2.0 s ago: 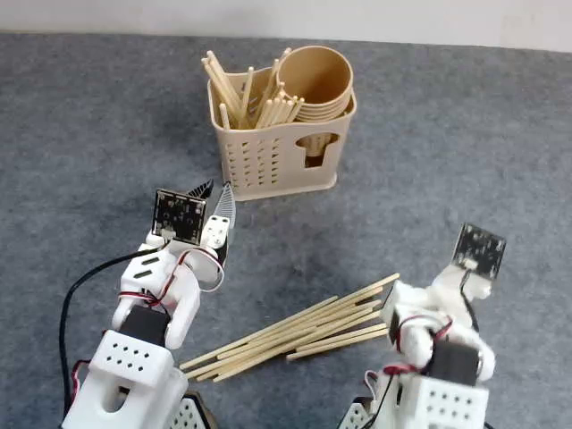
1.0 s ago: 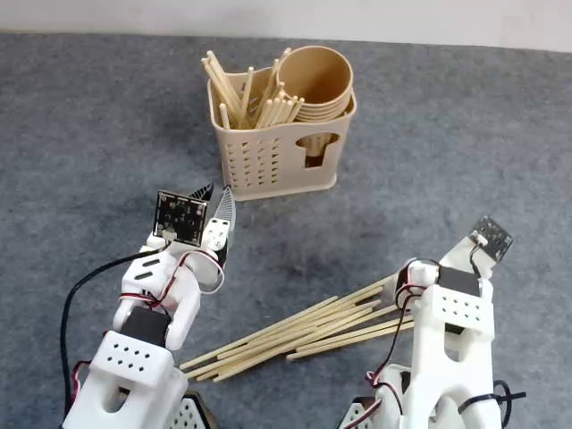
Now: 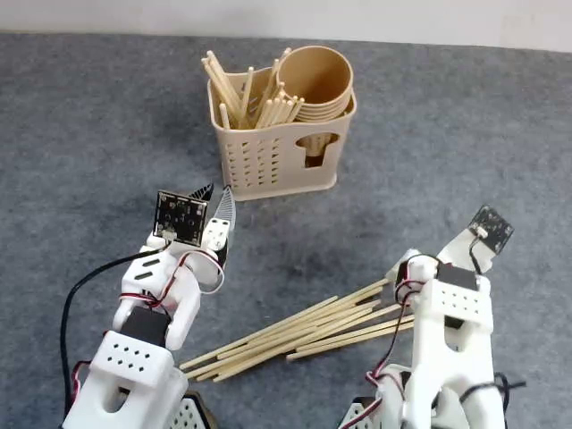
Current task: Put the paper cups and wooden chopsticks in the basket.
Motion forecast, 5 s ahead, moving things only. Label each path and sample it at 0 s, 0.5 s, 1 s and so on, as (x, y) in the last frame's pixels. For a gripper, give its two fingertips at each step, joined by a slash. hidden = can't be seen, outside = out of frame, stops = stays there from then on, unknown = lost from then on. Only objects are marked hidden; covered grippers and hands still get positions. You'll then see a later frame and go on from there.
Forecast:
wooden chopstick: (326, 332) (328, 331) (335, 326) (356, 299) (377, 273) (388, 234) (354, 146) (297, 59) (262, 35) (254, 69) (239, 100)
wooden chopstick: (366, 337) (366, 337) (366, 332) (369, 337) (372, 342) stops
left gripper: (213, 182)/(228, 185) (213, 182)/(228, 185) (213, 182)/(228, 185) (210, 183)/(226, 186) (208, 184)/(224, 186) (197, 189)/(213, 191) (161, 206)/(173, 206) stops
right gripper: (400, 292)/(414, 306) (403, 293)/(414, 306) (405, 293)/(410, 299) (420, 257)/(426, 263) (435, 222)/(441, 227) (439, 174)/(446, 179) (396, 79)/(405, 82) (332, 0)/(342, 0) (283, 0)/(292, 0) (263, 8)/(276, 5) (237, 53)/(270, 41)

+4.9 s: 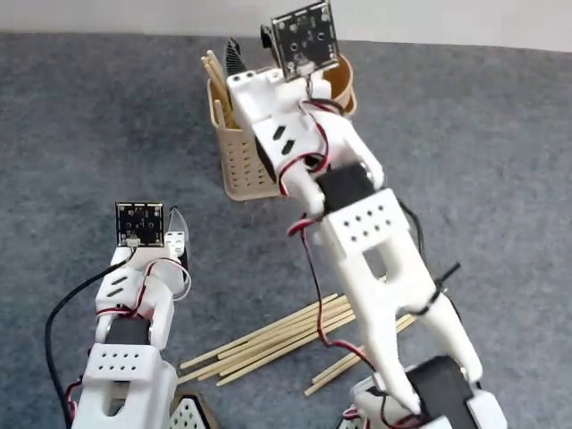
wooden chopstick: (380, 336) (380, 336) (380, 336) (380, 336) (380, 336) (380, 335) (380, 335) (380, 334) (388, 320) (398, 292) (397, 246)
right gripper: (231, 38)/(264, 27) (259, 109)/(294, 99) (314, 173)/(349, 170) (381, 227)/(410, 235) (418, 266)/(441, 280) (427, 280)/(446, 294) (429, 281)/(444, 294) (430, 282)/(443, 293) (440, 270)/(446, 275) (455, 237)/(461, 242) (451, 177)/(458, 182)

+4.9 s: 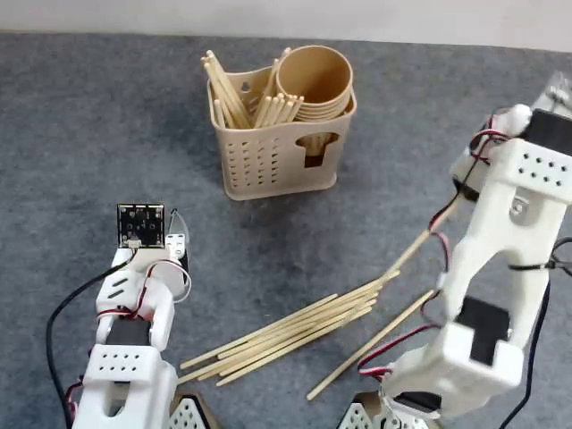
wooden chopstick: (405, 256) (363, 204) (322, 151) (293, 80) (268, 31) (245, 82) (259, 91) (265, 88) (270, 85) stops
right gripper: (463, 189)/(469, 195) (404, 129)/(411, 131) (345, 68)/(353, 67) (317, 30)/(325, 29) (288, 0)/(296, 0) (256, 7)/(263, 6) (240, 52)/(266, 47) (278, 71)/(306, 70) (316, 91)/(345, 92) (374, 148)/(402, 154) (408, 209)/(432, 217)

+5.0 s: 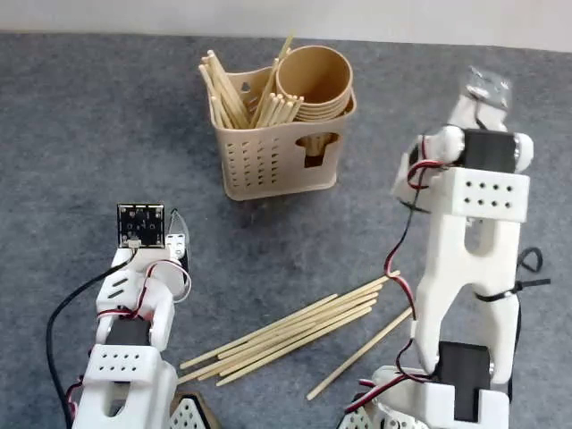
wooden chopstick: (370, 345) (370, 345) (370, 345) (370, 345) (375, 344) (374, 339) (372, 322) (370, 285) (346, 202) (329, 102) (278, 74)
right gripper: (408, 209)/(432, 217) (423, 261)/(443, 272) (417, 282)/(436, 294) (414, 294)/(430, 306) (417, 298)/(425, 305) (417, 288)/(424, 294) (416, 267)/(422, 272) (408, 228)/(416, 232) (383, 146)/(391, 149) (376, 63)/(390, 68) (314, 28)/(328, 30)

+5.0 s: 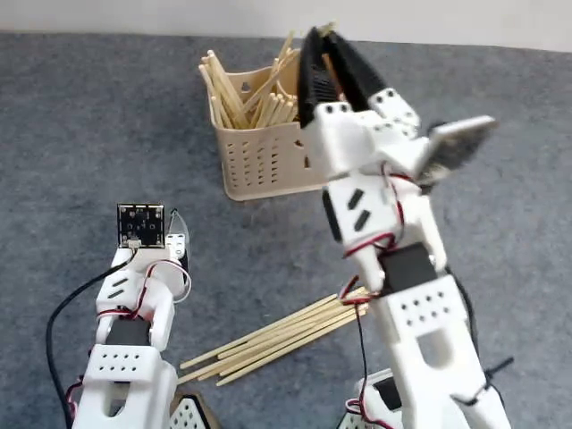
wooden chopstick: (278, 74) (250, 101) (255, 112) (260, 119) stops
wooden chopstick: (324, 308) (324, 308) (324, 308) (324, 308) (324, 308) (324, 308) (324, 308) (324, 308) (325, 308) (330, 300) (336, 292)
wooden chopstick: (253, 350) (253, 350) (253, 350) (253, 350) (253, 350) (253, 350) (253, 350) (253, 350) (251, 350) (250, 361) (250, 371)
wooden chopstick: (300, 323) (300, 323) (300, 323) (300, 323) (300, 323) (300, 323) (300, 323) (300, 323) (302, 323) (307, 334) (312, 346)
right gripper: (314, 28)/(328, 30) (255, 59)/(267, 60) (238, 90)/(264, 79) (241, 106)/(275, 93) (274, 155)/(309, 145) (320, 225)/(352, 221) (350, 275)/(378, 277) (365, 284)/(389, 291) (380, 278)/(393, 289) (383, 260)/(393, 269) (385, 243)/(393, 250)

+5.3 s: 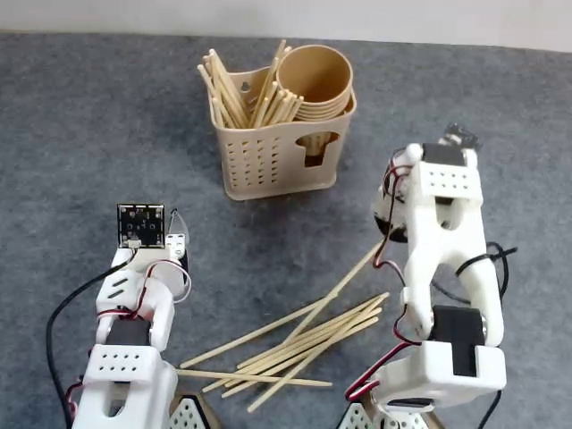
wooden chopstick: (339, 287) (330, 287) (326, 265) (324, 239) (293, 156) (266, 75) (251, 46) (250, 73) (246, 97) (245, 105) (245, 112)
right gripper: (387, 232)/(393, 238) (373, 227)/(380, 232) (364, 196)/(372, 199) (357, 157)/(365, 160) (319, 86)/(329, 87) (290, 0)/(303, 2) (270, 0)/(281, 0) (254, 7)/(265, 7) (240, 55)/(250, 55) (243, 71)/(252, 71) (246, 84)/(254, 84)

